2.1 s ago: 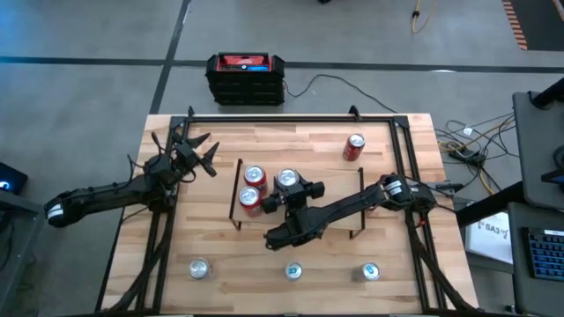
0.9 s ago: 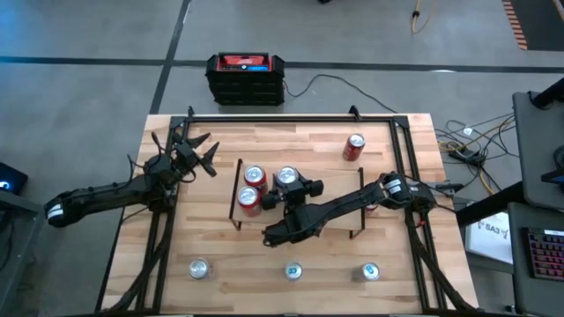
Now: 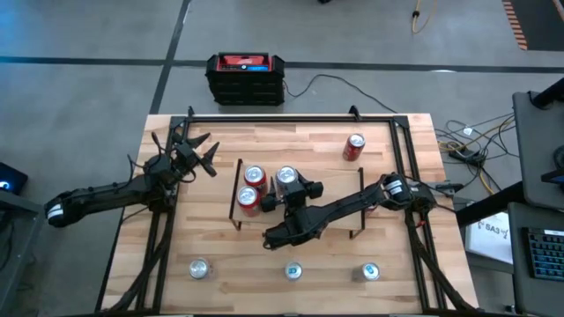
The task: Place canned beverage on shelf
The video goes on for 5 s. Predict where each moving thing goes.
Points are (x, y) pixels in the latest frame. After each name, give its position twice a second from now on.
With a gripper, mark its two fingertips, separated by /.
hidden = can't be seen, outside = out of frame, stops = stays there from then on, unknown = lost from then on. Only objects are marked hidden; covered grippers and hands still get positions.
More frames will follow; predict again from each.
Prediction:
robot's right gripper: (273, 175)/(295, 169) (272, 181)/(295, 174) (274, 185)/(297, 178) (279, 196)/(301, 187) (299, 198)/(322, 193) (330, 183)/(353, 182) (350, 154)/(372, 160) (347, 137)/(369, 141) (344, 138)/(366, 142) (349, 138)/(370, 142) (347, 142)/(368, 145)

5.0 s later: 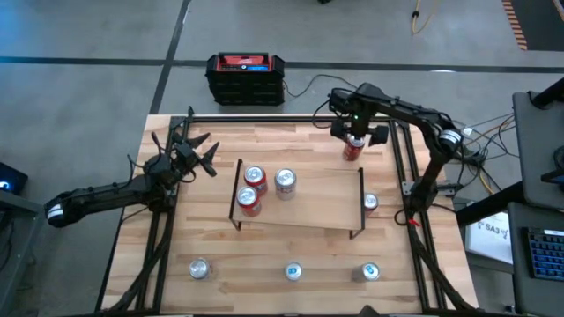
red soda can: (353, 147) (353, 147) (353, 147) (353, 148) (351, 147) (345, 141) (341, 136) (339, 140) (341, 148) (347, 153) (347, 156)
robot's right gripper: (347, 142)/(368, 145) (345, 140)/(365, 143) (346, 141)/(366, 144) (347, 142)/(363, 144) (344, 142)/(359, 145) (338, 134)/(354, 137) (337, 134)/(354, 137) (330, 130)/(348, 132) (335, 144)/(352, 144) (341, 150)/(357, 149) (337, 150)/(353, 151)

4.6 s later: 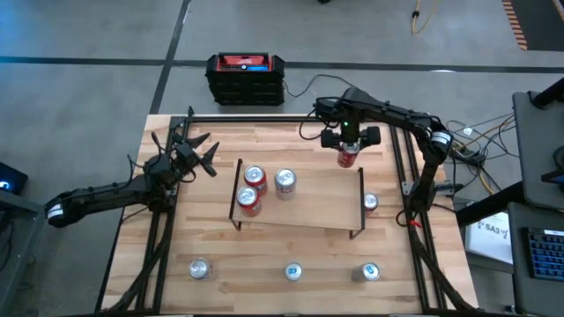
red soda can: (348, 154) (347, 156) (345, 158) (343, 159) (341, 159) stops
robot's right gripper: (342, 150)/(359, 149) (337, 151)/(354, 151) (338, 154)/(354, 156) (336, 154)/(353, 158) (335, 148)/(345, 161) (334, 147)/(343, 161) (330, 146)/(346, 160) (328, 150)/(350, 153) (332, 150)/(352, 142) (331, 148)/(352, 141) (331, 148)/(347, 146)

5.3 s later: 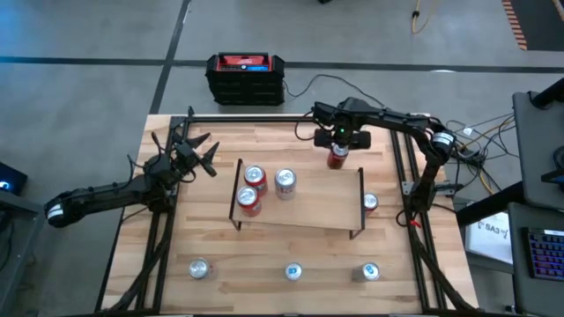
red soda can: (337, 156) (336, 161) (333, 163) (331, 163) (330, 163) (330, 163) (330, 163) (331, 163) (332, 164) (331, 164) (327, 165)
robot's right gripper: (331, 148)/(345, 149) (330, 152)/(344, 163) (334, 152)/(339, 167) (326, 150)/(337, 163) (319, 151)/(340, 159) (320, 153)/(342, 159) (323, 156)/(345, 156) (323, 157)/(345, 156) (325, 160)/(342, 160) (325, 159)/(341, 164) (324, 159)/(336, 170)

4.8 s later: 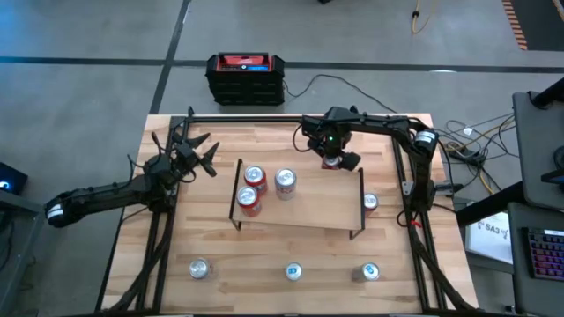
robot's right gripper: (325, 158)/(339, 167) (321, 157)/(331, 169) (319, 156)/(331, 170) (316, 153)/(333, 164) (317, 155)/(339, 161) (317, 157)/(339, 159) (313, 156)/(334, 155) (318, 160)/(339, 155) (320, 163)/(342, 159) (322, 165)/(337, 163) (319, 163)/(335, 162)

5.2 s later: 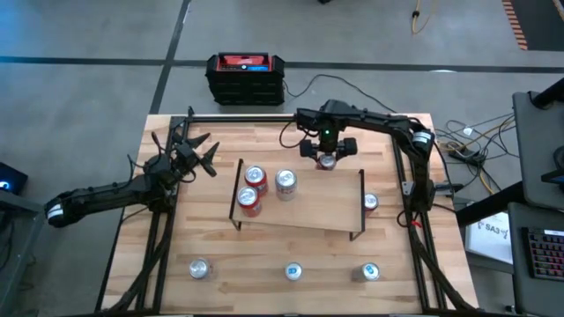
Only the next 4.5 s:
red soda can: (326, 166) (324, 156) (323, 151) (325, 153) (331, 162) (339, 173) (344, 181) stops
robot's right gripper: (319, 161)/(335, 160) (317, 151)/(334, 151) (317, 144)/(334, 145) (319, 143)/(338, 146) (324, 161)/(342, 165) (336, 172)/(355, 177) (336, 171)/(356, 177) (335, 171)/(358, 176) (335, 166)/(358, 170) (346, 147)/(368, 151)

